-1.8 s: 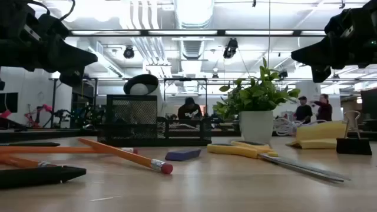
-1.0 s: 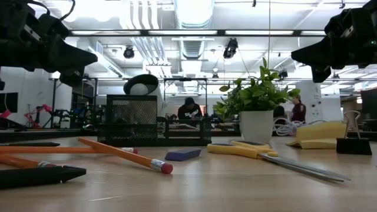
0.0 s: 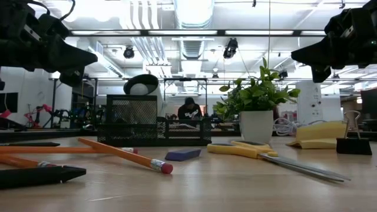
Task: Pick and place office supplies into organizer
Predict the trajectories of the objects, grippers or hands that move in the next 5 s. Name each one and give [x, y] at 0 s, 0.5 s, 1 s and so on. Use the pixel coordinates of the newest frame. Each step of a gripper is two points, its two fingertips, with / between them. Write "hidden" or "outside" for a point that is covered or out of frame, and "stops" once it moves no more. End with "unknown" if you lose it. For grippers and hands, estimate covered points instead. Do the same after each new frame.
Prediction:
robot's left gripper: [94, 63]/[94, 63] [94, 63]/[94, 63] [94, 63]/[94, 63] [94, 63]/[94, 63] [94, 63]/[94, 63] [98, 35]/[98, 35] [95, 16]/[95, 15] [98, 17]/[94, 6] [96, 2]/outside [98, 3]/outside [98, 4]/outside
robot's right gripper: [290, 56]/[290, 56] [290, 56]/[290, 56] [290, 56]/[290, 56] [290, 56]/[290, 56] [290, 56]/[290, 56] [287, 60]/[287, 60] [287, 45]/[287, 46] [291, 25]/[289, 37] outside outside/[277, 2] outside/[275, 8]

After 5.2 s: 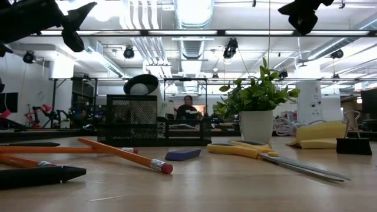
robot's left gripper: [99, 5]/outside [99, 5]/outside [100, 6]/outside [100, 9]/outside [100, 9]/outside stops
robot's right gripper: outside/[277, 11] outside/[310, 6] [344, 20]/[327, 38] [349, 47]/[334, 60] [358, 59]/[342, 77] [353, 97]/[339, 105] [351, 117]/[338, 120] [353, 130]/[341, 132] [354, 133]/[344, 134] [352, 133]/[349, 134] [354, 132]/[354, 132]

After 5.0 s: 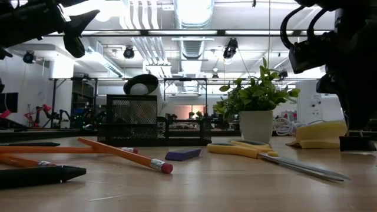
black binder clip: [356, 136] [338, 102] [296, 77] [257, 60] [226, 55] [196, 51] [168, 50] [153, 65] [137, 79] [134, 99] [142, 113]
robot's right gripper: [354, 132]/[354, 132] [334, 95]/[334, 95] [295, 71]/[295, 71] [258, 55]/[258, 55] [224, 42]/[224, 42] [199, 38]/[199, 38] [169, 43]/[169, 43] [154, 52]/[154, 52] [136, 70]/[136, 70] [138, 96]/[138, 96] [146, 110]/[146, 110]

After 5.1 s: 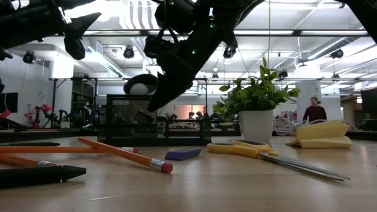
black binder clip: [144, 115] [145, 121] [146, 122] [145, 125] [144, 129] stops
robot's left gripper: [103, 15]/[98, 4] [103, 15]/[99, 4] [103, 16]/[99, 4] [103, 17]/[99, 5] [103, 17]/[99, 6] [103, 17]/[99, 5] [103, 17]/[99, 6] [104, 17]/[100, 6] [105, 20]/[101, 9] [105, 23]/[102, 12] [105, 30]/[103, 20]
robot's right gripper: [148, 111]/[148, 111] [147, 115]/[147, 115] [148, 116]/[148, 116] [148, 116]/[148, 116] [141, 105]/[142, 105] [149, 85]/[150, 87] [166, 54]/[167, 56] outside/[197, 0] outside outside [287, 11]/[286, 19]

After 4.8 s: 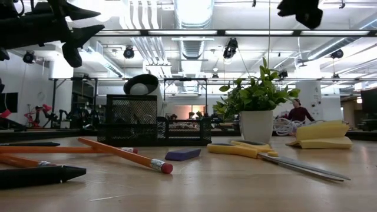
robot's left gripper: [105, 28]/[103, 18] [107, 35]/[106, 25] [109, 39]/[109, 30] [109, 38]/[109, 29] [109, 39]/[109, 30] [109, 41]/[109, 32] stops
robot's right gripper: [277, 11]/[277, 15] [306, 21]/[307, 35] [346, 36]/[354, 50] outside outside outside outside outside outside outside outside

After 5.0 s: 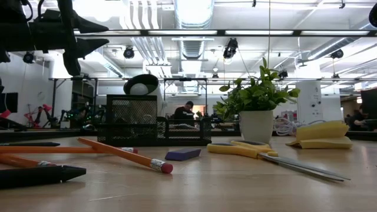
black binder clip: hidden hidden hidden hidden hidden hidden [281, 51] [230, 39] [203, 33] [175, 35] [147, 49]
robot's left gripper: [109, 42]/[110, 33] [109, 42]/[110, 33] [109, 42]/[110, 33] [109, 42]/[110, 33] [109, 42]/[110, 33] [109, 42]/[110, 33] [109, 42]/[110, 33] [111, 38]/[110, 28] [105, 38]/[104, 28] [98, 30]/[96, 20] [96, 27]/[94, 17]
robot's right gripper: outside outside outside outside outside [343, 59]/[343, 59] [270, 44]/[270, 44] [225, 32]/[225, 32] [212, 29]/[212, 29] [174, 28]/[174, 28] [150, 44]/[150, 44]

